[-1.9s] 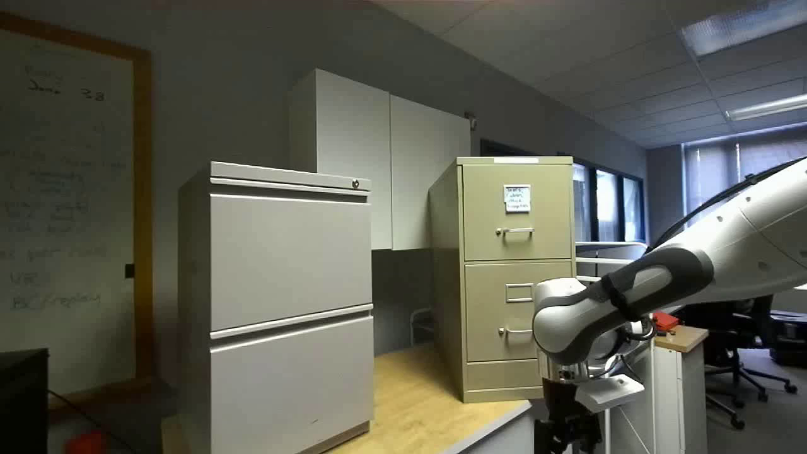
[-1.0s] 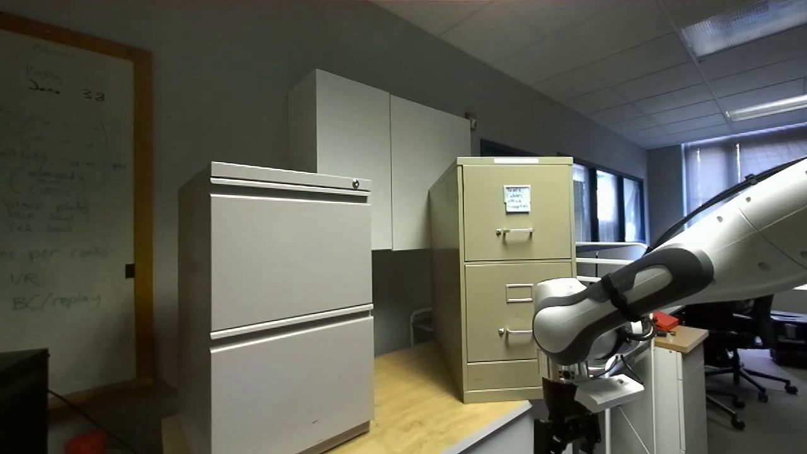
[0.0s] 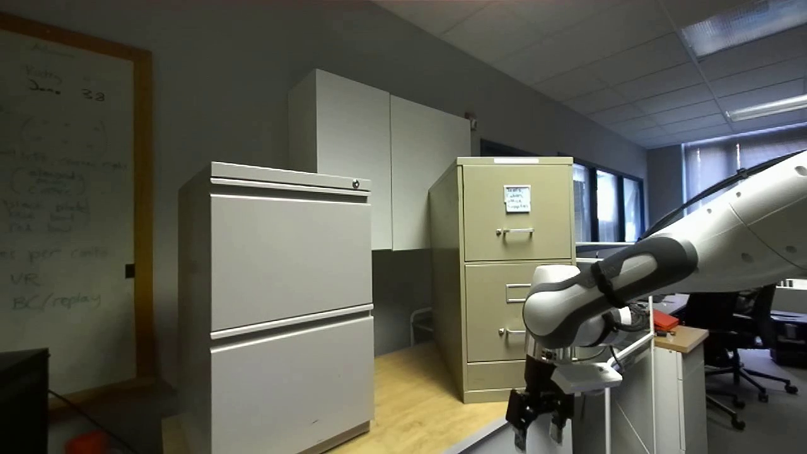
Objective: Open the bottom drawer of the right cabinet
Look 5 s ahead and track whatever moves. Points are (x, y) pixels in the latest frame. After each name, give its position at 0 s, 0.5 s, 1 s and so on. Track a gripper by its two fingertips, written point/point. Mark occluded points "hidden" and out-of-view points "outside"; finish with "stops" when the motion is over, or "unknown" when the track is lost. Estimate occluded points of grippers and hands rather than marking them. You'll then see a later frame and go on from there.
gripper: (555, 439)/(522, 446) (535, 386)/(502, 381) (541, 354)/(512, 340) (547, 345)/(522, 326) (550, 343)/(529, 322) (547, 341)/(527, 321) (537, 350)/(517, 331) (527, 348)/(516, 338) (519, 340)/(518, 339) stops

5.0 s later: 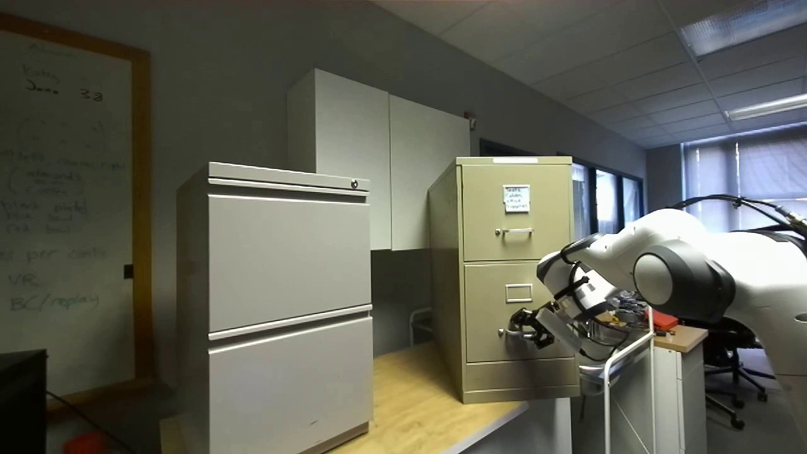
beige filing cabinet drawer with metal label holder: (520, 311) (520, 311) (520, 311) (522, 314) (528, 319) (535, 325) (543, 333) (550, 339) (555, 343) stops
gripper: (517, 340)/(516, 339) (514, 339)/(513, 338) (509, 339)/(508, 338) (509, 340)/(509, 339) (515, 348)/(515, 347) (528, 358)/(527, 357) (540, 369)/(540, 368) (552, 379)/(551, 378) (562, 387)/(561, 385) (572, 401)/(556, 384) (595, 406)/(559, 381)

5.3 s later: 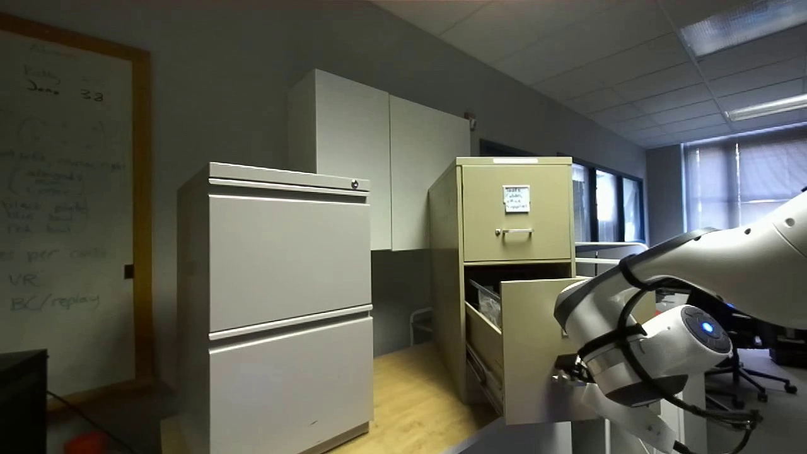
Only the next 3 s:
gripper: (605, 406)/(565, 382) (626, 419)/(581, 391) (623, 414)/(579, 385) (619, 407)/(575, 382) (624, 409)/(579, 382) stops

